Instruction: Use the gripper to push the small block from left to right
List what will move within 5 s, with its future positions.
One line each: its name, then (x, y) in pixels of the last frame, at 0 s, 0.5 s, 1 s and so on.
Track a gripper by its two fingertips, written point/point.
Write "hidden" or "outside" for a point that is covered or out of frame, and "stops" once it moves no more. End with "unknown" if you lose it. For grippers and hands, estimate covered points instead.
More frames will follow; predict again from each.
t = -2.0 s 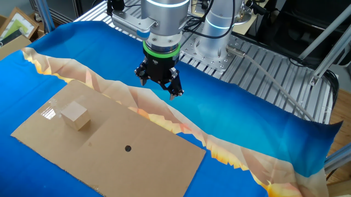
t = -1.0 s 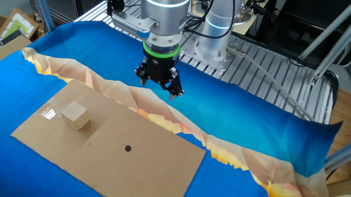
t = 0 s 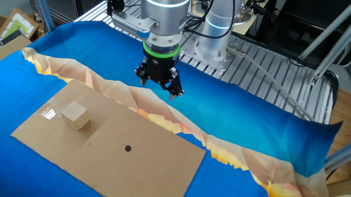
gripper: (166, 103)/(149, 93) (160, 99)/(155, 97) (157, 98)/(157, 98) (157, 98)/(157, 98) (159, 99)/(155, 97) (160, 100)/(155, 97) (160, 100)/(155, 97) (160, 100)/(155, 97) (160, 99)/(155, 97) (161, 98)/(157, 96) (158, 97)/(158, 97)

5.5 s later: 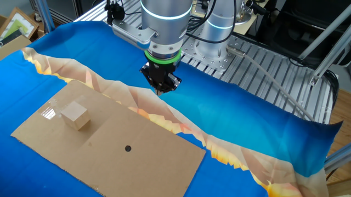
gripper: (159, 98)/(159, 98) (150, 95)/(150, 95) (131, 94)/(131, 94) (128, 94)/(128, 94) (127, 94)/(127, 94) (127, 94)/(127, 94) (116, 93)/(116, 93) (92, 83)/(92, 83) (75, 74)/(75, 74) (73, 71)/(73, 71) (72, 72)/(72, 72)

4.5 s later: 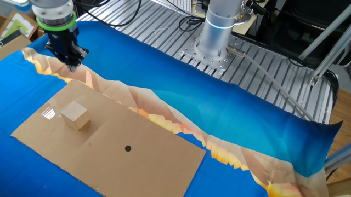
gripper: (72, 72)/(72, 72) (72, 72)/(72, 72) (72, 72)/(72, 72) (72, 72)/(72, 72) (72, 73)/(72, 73) (72, 72)/(72, 72) (72, 72)/(72, 72) (53, 79)/(53, 79) (47, 84)/(47, 84) (47, 91)/(47, 91) (54, 98)/(54, 98)

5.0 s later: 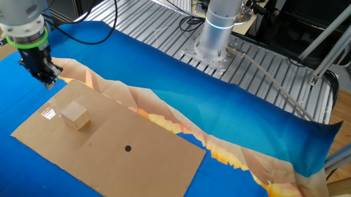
gripper: (55, 100)/(55, 100) (55, 100)/(55, 100) (55, 100)/(55, 100) (54, 100)/(54, 100) (55, 99)/(55, 99) (55, 104)/(55, 104) (55, 107)/(55, 107) (55, 111)/(55, 111) (56, 113)/(56, 113) (56, 112)/(56, 112) (58, 111)/(58, 111)

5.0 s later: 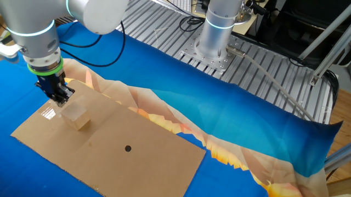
small wooden block: (76, 116) (76, 116) (76, 116) (76, 116) (77, 117) (80, 118) (83, 119) (84, 120) (88, 121) (90, 122) (94, 123)
gripper: (56, 112)/(56, 112) (58, 111)/(58, 111) (58, 113)/(58, 113) (59, 114)/(59, 114) (60, 115)/(60, 115) (63, 116)/(63, 116) (65, 117)/(65, 117) (67, 118)/(67, 118) (71, 119)/(71, 119) (73, 120)/(73, 120) (78, 121)/(78, 121)

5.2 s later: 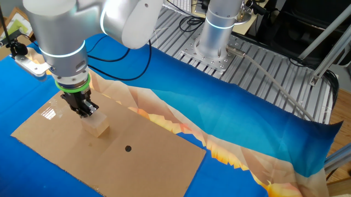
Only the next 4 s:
small wooden block: (95, 124) (98, 125) (102, 125) stops
gripper: (79, 121)/(79, 121) (82, 122)/(82, 122) (87, 123)/(87, 123) (89, 123)/(89, 123) (90, 123)/(90, 123) (90, 122)/(90, 122) (87, 121)/(87, 121) (82, 115)/(82, 115) (77, 105)/(77, 105)

